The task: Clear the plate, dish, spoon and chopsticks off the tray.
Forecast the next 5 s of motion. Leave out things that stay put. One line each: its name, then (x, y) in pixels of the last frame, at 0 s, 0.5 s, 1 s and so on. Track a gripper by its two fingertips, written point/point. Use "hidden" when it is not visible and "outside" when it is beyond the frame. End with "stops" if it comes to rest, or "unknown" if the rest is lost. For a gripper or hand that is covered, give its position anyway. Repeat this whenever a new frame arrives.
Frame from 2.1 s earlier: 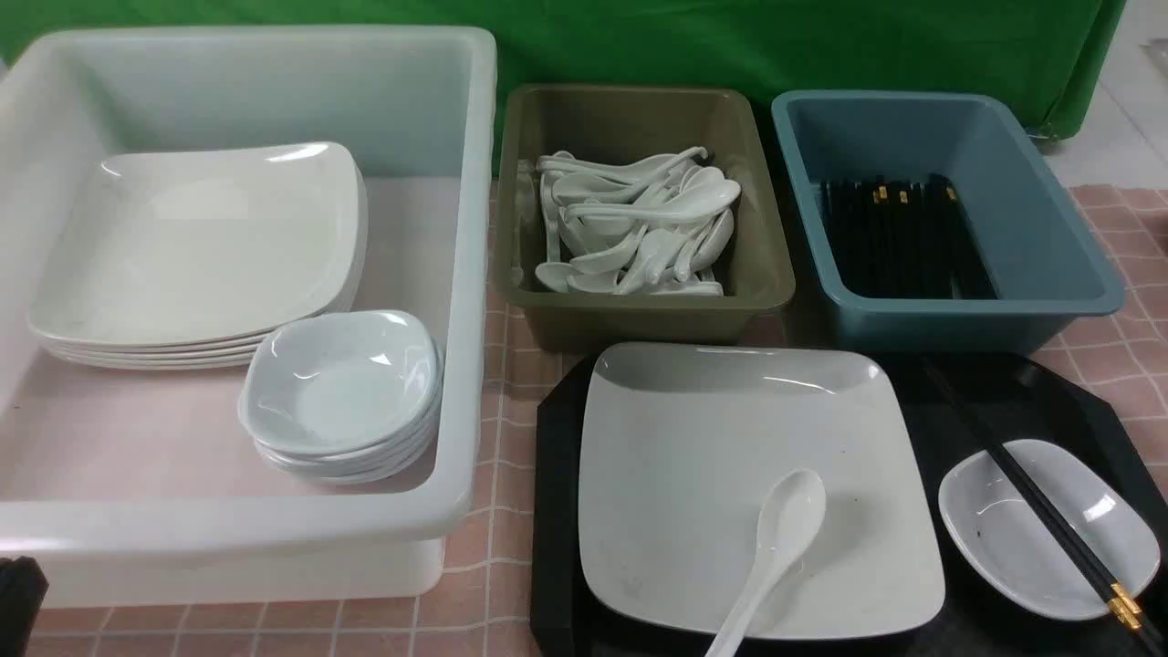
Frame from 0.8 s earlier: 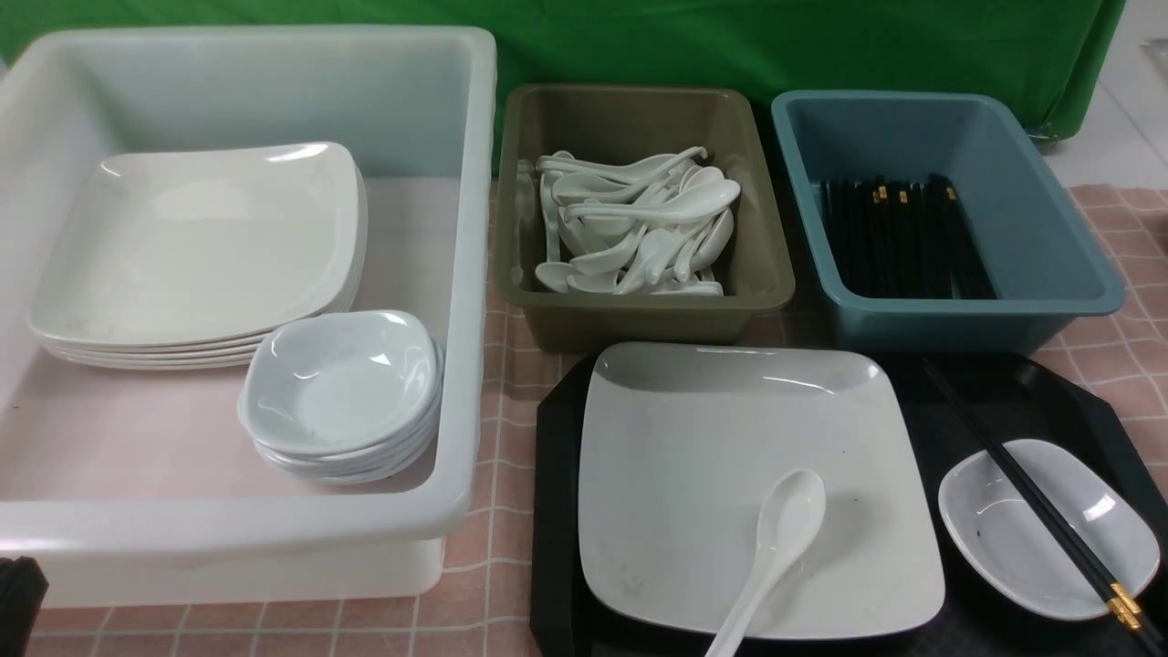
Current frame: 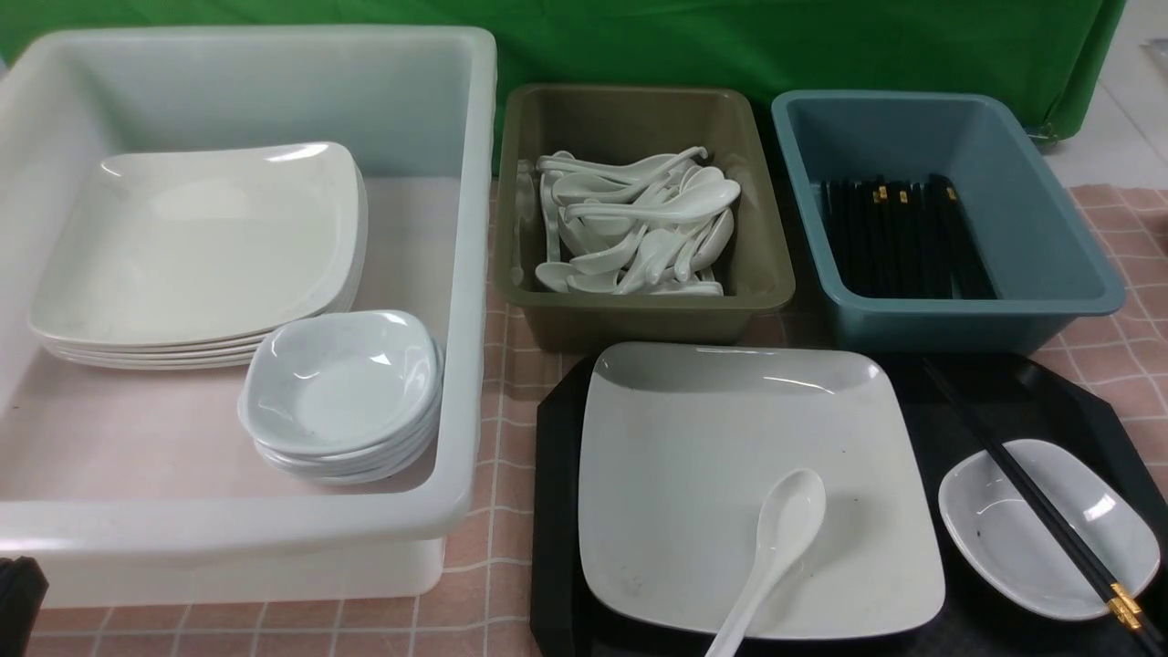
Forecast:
black chopsticks with gold bands: (1048, 509) (1048, 509) (1048, 509) (1048, 509) (1048, 509) (1048, 509) (1065, 512) (1069, 351) (1033, 143) (933, 153) (891, 238)
robot's right gripper: outside outside outside outside (1063, 505)/(1122, 479) (1020, 517)/(1075, 491) (1057, 530)/(1077, 521) (1055, 454)/(1080, 451) (1040, 81)/(1066, 82) (896, 135)/(920, 135) (907, 163)/(920, 165)

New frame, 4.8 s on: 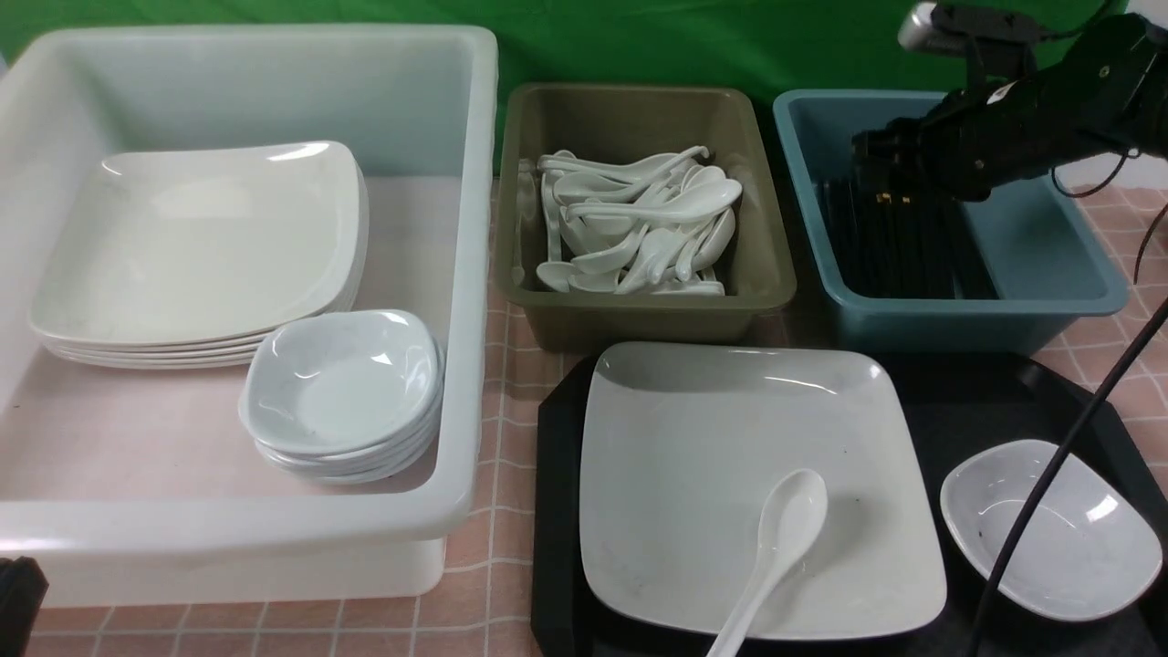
white soup spoon: (770, 560) (770, 560) (770, 560) (770, 560) (760, 565) (760, 559) (735, 454) (685, 289) (656, 198) (657, 219) (657, 219)
robot's right gripper: (875, 175)/(916, 177) (919, 216)/(924, 217) (778, 516)/(849, 493) (781, 454)/(854, 436) (772, 466)/(823, 453) (797, 463)/(811, 460) (794, 288)/(810, 285) outside (725, 99)/(779, 106) (1021, 173)/(1025, 171) (1059, 561)/(1095, 544)

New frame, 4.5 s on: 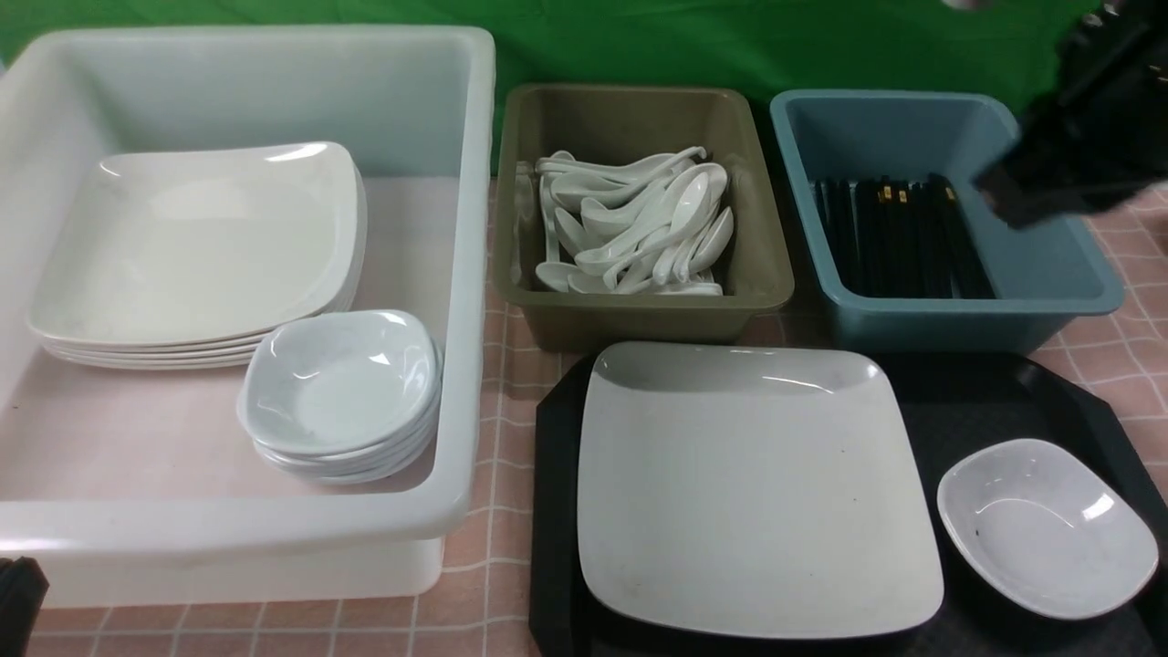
small white dish: (1049, 527) (1049, 527) (1049, 527) (1052, 524) (1066, 505) (751, 303) (303, 319) (341, 370) stops
robot's right gripper: (1021, 173)/(1025, 171) (1059, 561)/(1095, 544) (957, 554)/(1011, 503) (953, 591)/(990, 535) (993, 495)/(999, 485) (662, 254)/(670, 241) (304, 321)/(306, 308) (324, 368)/(336, 300) (489, 86)/(494, 76) outside outside

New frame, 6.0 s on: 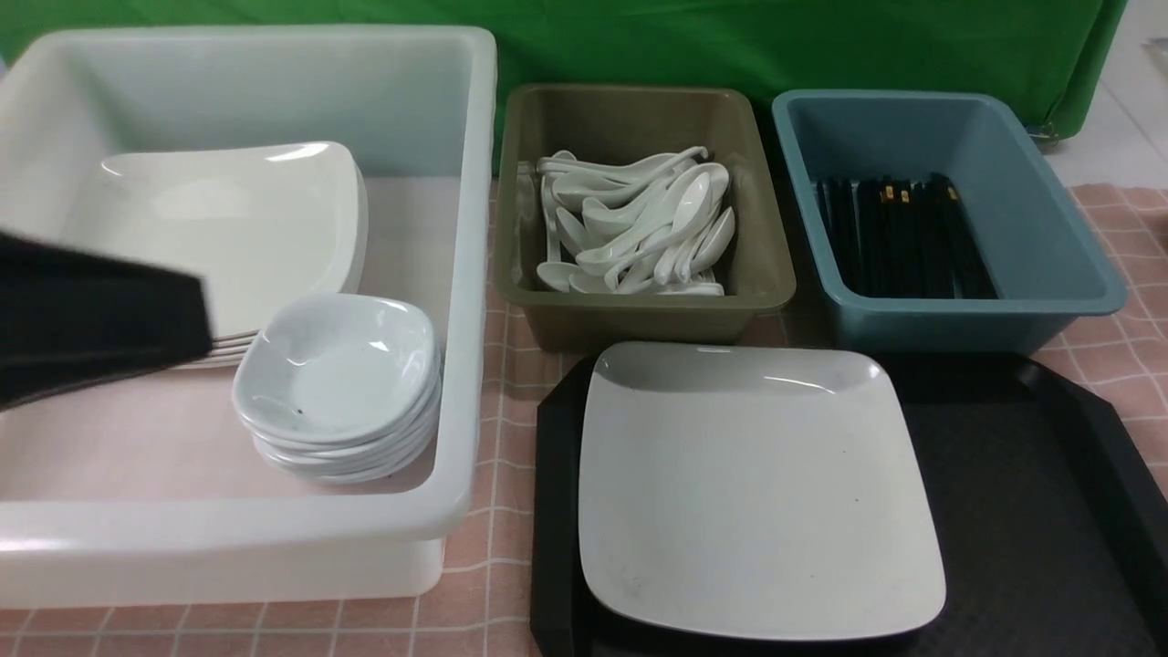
large white square plate: (757, 491) (757, 491) (757, 491) (757, 491) (781, 496) (805, 518) stops
robot's left gripper: (197, 315)/(202, 312) outside (613, 628)/outside (656, 587)/outside outside outside outside outside outside outside outside/(768, 631)

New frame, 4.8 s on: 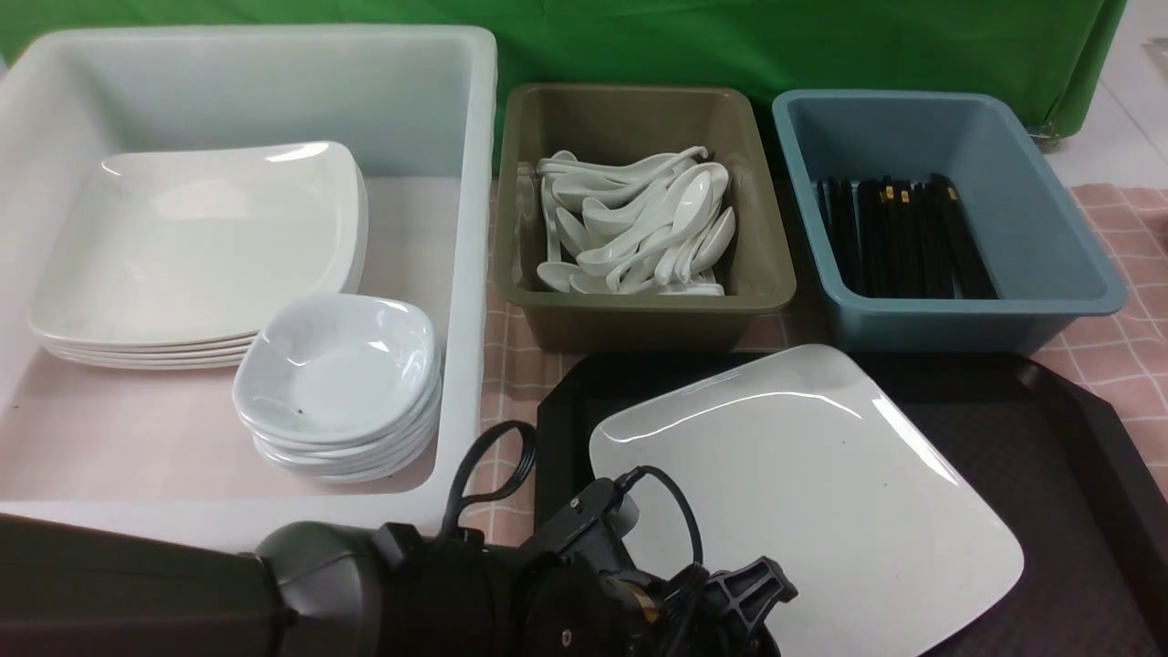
large white square plate: (803, 515) (816, 502) (831, 495) (876, 457) (797, 334) (276, 97) (129, 72) (146, 142) (180, 196) (197, 239) (197, 239)
robot's left gripper: outside (724, 641)/(766, 597) (750, 623)/(765, 606) (798, 568)/(803, 565) (657, 317)/(662, 314) outside outside (32, 143)/(36, 141) outside/(38, 158) (35, 94)/(47, 90) (323, 66)/(323, 66)
robot's right gripper: (1139, 619)/(1149, 610) (1136, 614)/(1146, 605) (1131, 603)/(1141, 595) (1131, 604)/(1141, 595) (1134, 598)/(1144, 589) (1128, 587)/(1138, 578) (1127, 569)/(1138, 560) (1131, 561)/(1143, 551) (1130, 561)/(1145, 549) outside outside

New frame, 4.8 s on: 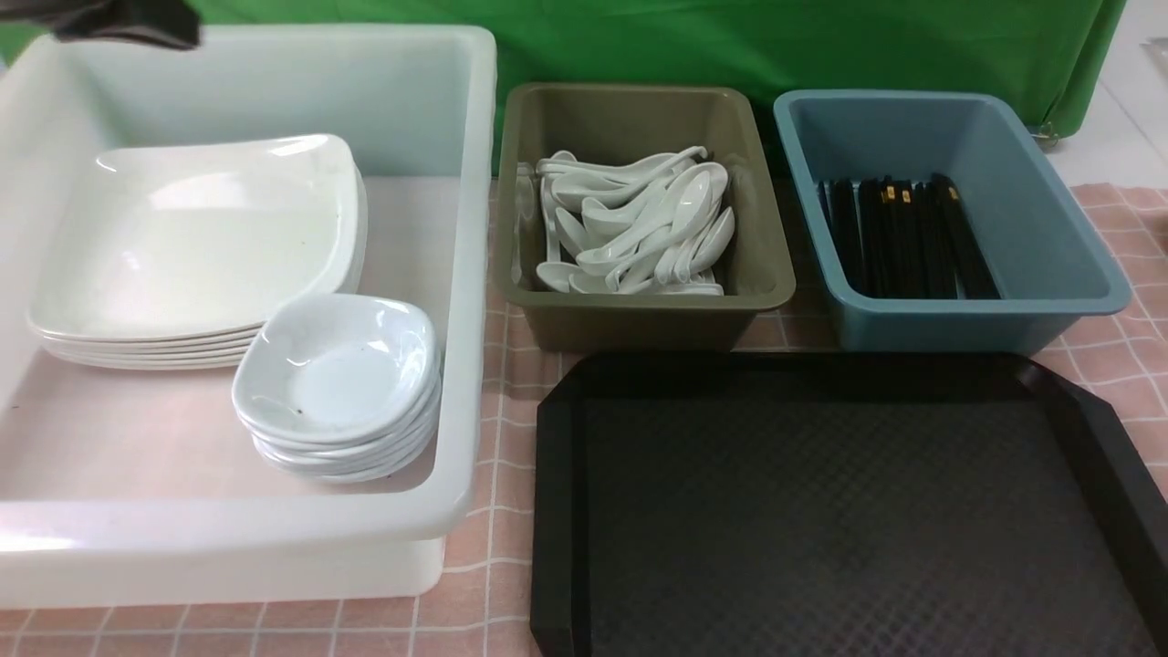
robot's left gripper: (219, 38)/(219, 38) (411, 45)/(411, 45) (430, 46)/(431, 46) (430, 45)/(431, 45) (424, 48)/(425, 48) (410, 52)/(411, 52) (410, 50)/(411, 50) (411, 49)/(412, 49) (422, 249)/(423, 249) (280, 525)/(281, 526) (147, 469)/(148, 470)

